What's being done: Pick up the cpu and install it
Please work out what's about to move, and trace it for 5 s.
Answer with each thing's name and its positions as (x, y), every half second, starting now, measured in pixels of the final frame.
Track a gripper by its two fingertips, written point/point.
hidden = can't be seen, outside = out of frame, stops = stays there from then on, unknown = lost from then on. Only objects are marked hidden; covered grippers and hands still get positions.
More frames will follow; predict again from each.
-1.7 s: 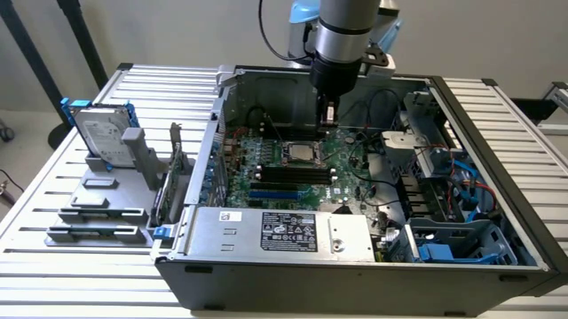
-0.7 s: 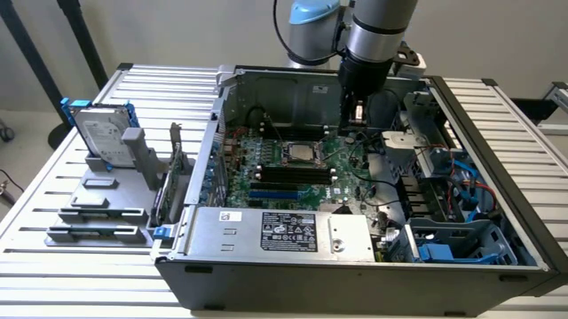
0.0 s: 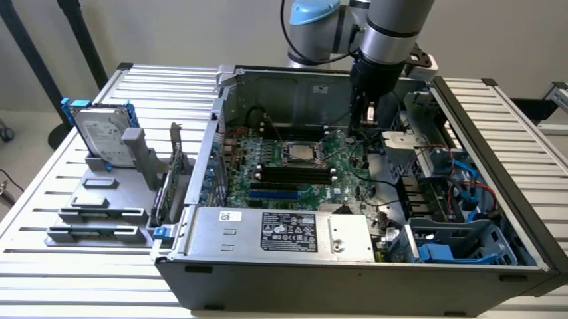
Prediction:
metal CPU socket load plate: (331, 145) (331, 145) (331, 145) (331, 145) (331, 145) (325, 145) (319, 145) (314, 147) (310, 149) (305, 150) (302, 152)
gripper: (352, 134)/(352, 134) (354, 135)/(354, 135) (355, 138)/(355, 137) (353, 140)/(353, 140) (350, 141)/(350, 141) (343, 141)/(343, 140) (336, 140)/(336, 140) (328, 139)/(328, 139) (320, 139)/(320, 139) (312, 139)/(312, 138) (304, 139)/(304, 139)

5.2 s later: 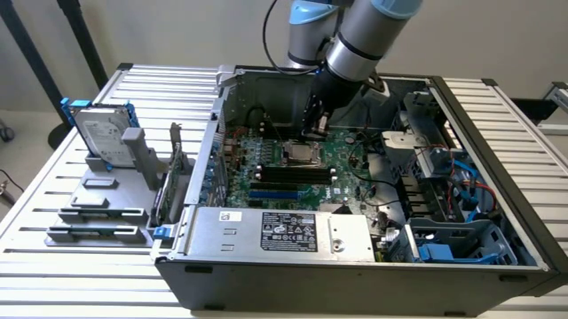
gripper: (301, 139)/(301, 139) (294, 140)/(294, 140) (289, 141)/(289, 141) (287, 143)/(287, 143) (286, 145)/(286, 145) (285, 147)/(285, 146) stops

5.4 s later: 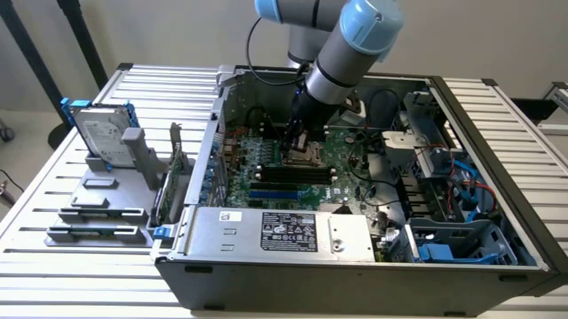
gripper: (284, 150)/(284, 149) (283, 147)/(283, 147) (281, 146)/(281, 146) (275, 146)/(275, 145) (270, 145)/(270, 144) (267, 144)/(267, 144) (267, 144)/(267, 144) (267, 144)/(267, 144) (266, 144)/(266, 144) (257, 141)/(257, 141) (255, 138)/(255, 138)

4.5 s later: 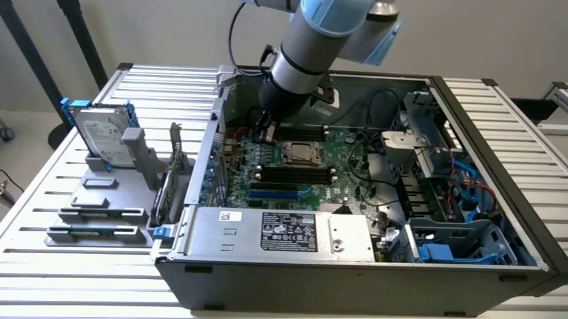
gripper: (257, 141)/(257, 141) (255, 138)/(255, 138) (257, 137)/(257, 136) (259, 135)/(259, 135) (261, 134)/(262, 134) (264, 134)/(264, 133) (266, 133)/(266, 133) (268, 132)/(268, 132) (266, 130)/(266, 130) (262, 128)/(262, 128) (258, 127)/(258, 127)

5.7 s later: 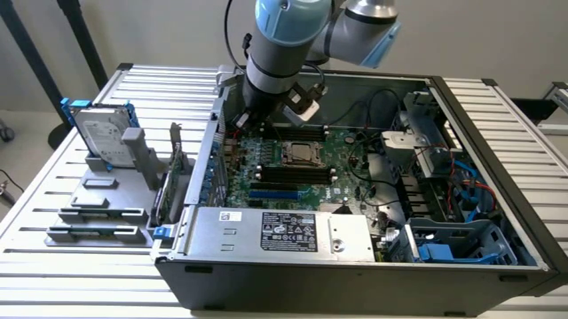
gripper: (255, 127)/(255, 127) (255, 128)/(255, 128) (255, 130)/(255, 130) (255, 130)/(255, 130) (255, 128)/(255, 128) (257, 125)/(257, 125) (259, 124)/(259, 124) (261, 122)/(261, 122) stops

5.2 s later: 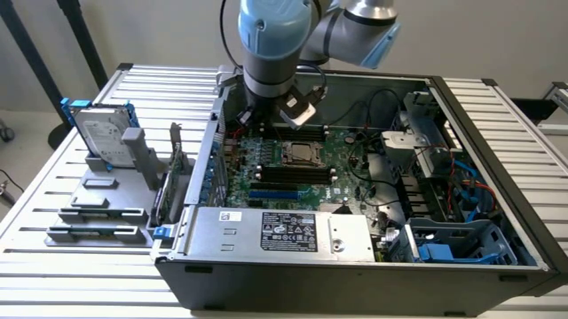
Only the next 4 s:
thin metal socket lever: (275, 129) (277, 129) (280, 129) (285, 130) (289, 131) (293, 132) stops
gripper: (265, 120)/(265, 120) (267, 119)/(267, 119) (269, 117)/(269, 117) (273, 117)/(273, 117) (281, 118)/(281, 118) (286, 119)/(286, 119) (286, 122)/(287, 122) (286, 125)/(287, 125) (286, 128)/(287, 128)

